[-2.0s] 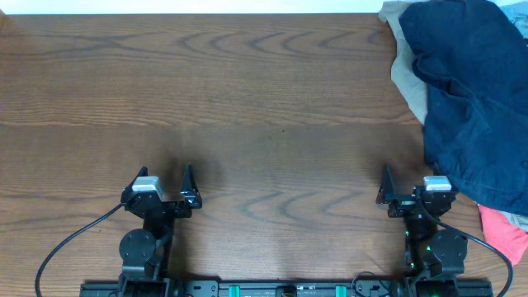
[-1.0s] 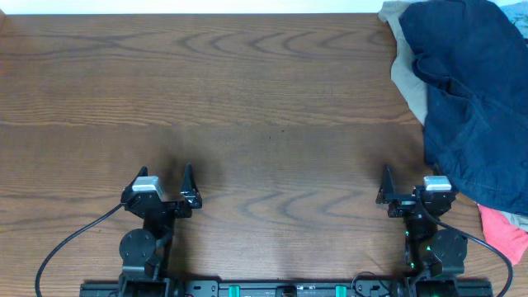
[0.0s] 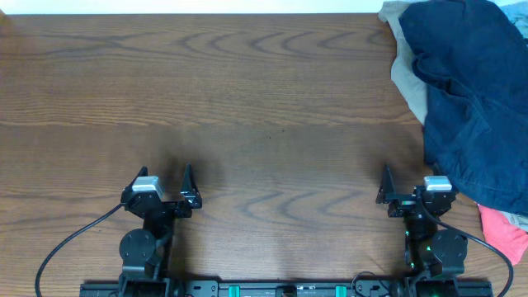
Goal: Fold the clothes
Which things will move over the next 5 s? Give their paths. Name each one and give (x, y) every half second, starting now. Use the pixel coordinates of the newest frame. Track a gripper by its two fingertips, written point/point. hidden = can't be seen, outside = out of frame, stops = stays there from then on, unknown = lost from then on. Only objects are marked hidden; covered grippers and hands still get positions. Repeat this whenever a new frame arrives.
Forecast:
navy blue shorts: (477, 102) (477, 102) (477, 102) (477, 102) (477, 102) (472, 103) (439, 112) (407, 116) (407, 116) (405, 115) (399, 112)
robot's left gripper: (146, 168)/(189, 166) (149, 174)/(190, 172) (143, 164)/(187, 160) (146, 164)/(190, 159) (146, 164)/(190, 160) (146, 164)/(190, 159) (146, 164)/(190, 159) (147, 167)/(189, 156) (173, 175)/(208, 157) (176, 178)/(210, 159) (177, 178)/(211, 159)
robot's right gripper: (386, 165)/(431, 163) (388, 168)/(432, 169) (391, 146)/(436, 147) (429, 102)/(475, 109) (453, 119)/(493, 133) (441, 104)/(441, 104) (330, 115)/(333, 114) (334, 132)/(373, 129) (358, 172)/(399, 172) (354, 198)/(392, 197) (366, 186)/(366, 186)

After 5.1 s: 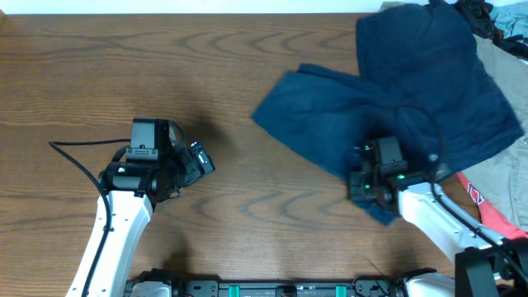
navy blue shorts: (398, 111) (338, 126) (326, 129) (324, 129) (321, 130) (282, 123) (244, 116) (244, 116) (238, 116) (224, 118) (222, 119)
robot's left gripper: (177, 178)/(211, 159) (177, 182)/(211, 162) (205, 199)/(240, 185) (250, 213)/(284, 203) (271, 212)/(272, 212) (138, 117)/(148, 108) (163, 174)/(194, 148) (233, 221)/(264, 202) (227, 221)/(229, 220) (183, 213)/(184, 212) (184, 213)/(185, 212)
robot's right gripper: (350, 185)/(350, 185) (248, 191)/(276, 176) (316, 177)/(352, 174) (356, 171)/(394, 174) (363, 176)/(401, 181) (362, 180)/(400, 185) (360, 179)/(398, 185) (360, 179)/(398, 185) (360, 180)/(398, 186) (345, 182)/(371, 189) (324, 162)/(335, 170)

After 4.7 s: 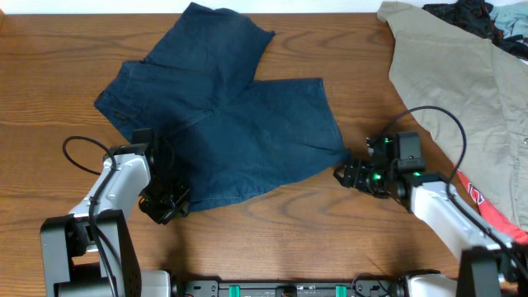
navy blue shorts: (221, 119) (223, 120) (226, 121) (232, 124) (249, 130) (261, 133) (262, 134) (262, 134) (262, 134) (277, 131) (286, 139)
robot's left gripper: (184, 213)/(184, 212) (184, 212)/(185, 212) (180, 218)/(193, 206) (175, 204)/(190, 195) (194, 205)/(211, 201) (207, 230)/(224, 228) (230, 240)/(247, 212) (227, 246)/(235, 227) (232, 230)/(233, 229) (238, 214)/(239, 213) (230, 220)/(231, 220)
robot's right gripper: (334, 172)/(354, 180) (327, 163)/(333, 168) (338, 171)/(338, 171) (343, 180)/(343, 180) (366, 186)/(366, 186) (386, 185)/(386, 185) (386, 185)/(386, 185) (386, 185)/(386, 185) (386, 185)/(386, 185) (399, 191)/(399, 191) (432, 186)/(432, 186)

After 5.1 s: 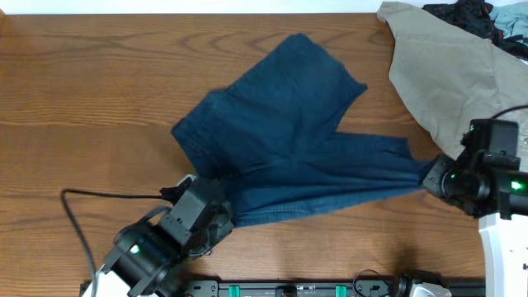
navy blue shorts: (287, 141) (285, 120) (279, 120) (273, 118) (269, 117) (266, 116) (266, 116) (267, 117) (269, 143) (287, 166) (294, 174)
robot's left gripper: (228, 219)/(229, 218) (203, 179)/(204, 178) (174, 139)/(175, 138) (171, 124)/(172, 124) (167, 112)/(168, 111) (146, 136)/(166, 113) (140, 148)/(161, 122) (162, 164)/(182, 144) (176, 189)/(177, 189) (192, 217)/(193, 217) (196, 224)/(197, 223)
robot's right gripper: (434, 181)/(434, 181) (400, 111)/(400, 111) (362, 80)/(362, 80) (349, 73)/(349, 73) (337, 60)/(338, 60) (319, 79)/(353, 73) (330, 111)/(363, 109) (327, 130)/(352, 127) (352, 156)/(352, 156) (380, 191)/(380, 191) (386, 186)/(410, 192)

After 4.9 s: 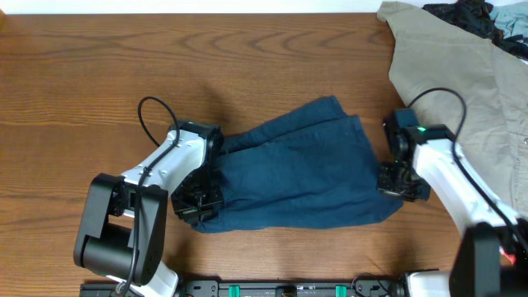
navy blue shorts: (295, 175) (290, 173) (287, 172) (287, 172) (283, 171) (282, 171) (282, 172) (285, 169) (286, 163) (285, 157) (277, 161)
robot's left gripper: (199, 225)/(200, 225) (176, 188)/(207, 180) (180, 143)/(214, 134) (199, 144)/(204, 143) (195, 152)/(196, 152) (195, 161)/(196, 161) (196, 165)/(197, 164) (195, 169)/(196, 169) (187, 184)/(188, 183) (175, 185)/(176, 184) (176, 178)/(178, 176)
robot's right gripper: (395, 196)/(399, 197) (375, 171)/(414, 181) (375, 169)/(413, 179) (375, 169)/(413, 179) (371, 140)/(405, 148) (344, 114)/(372, 119) (347, 118)/(355, 120) (355, 120)/(355, 120) (371, 74)/(371, 74) (357, 62)/(357, 62) (342, 72)/(343, 72)

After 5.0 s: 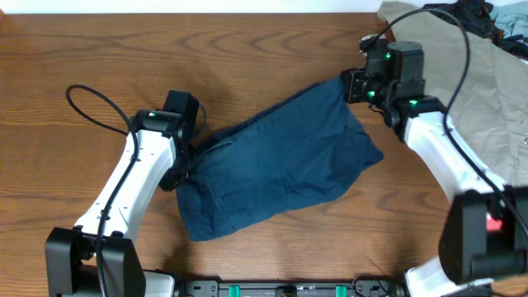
navy blue shorts: (277, 161) (276, 162) (275, 163) (275, 163) (287, 163) (290, 163) (294, 162) (295, 163) (279, 168) stops
robot's left gripper: (176, 178)/(178, 176) (157, 193)/(187, 170) (161, 200)/(192, 176) (163, 198)/(193, 174) (163, 198)/(194, 174) (177, 205)/(210, 182) (209, 204)/(231, 189) (216, 200)/(217, 199) (223, 143)/(224, 142) stops
robot's right gripper: (342, 72)/(343, 72) (338, 96)/(357, 96) (353, 133)/(369, 134) (361, 144)/(361, 144) (394, 151)/(398, 152) (386, 144)/(402, 149) (353, 141)/(361, 141) (328, 163)/(328, 163) (253, 204)/(253, 204) (258, 183)/(263, 181) (332, 151)/(341, 150)

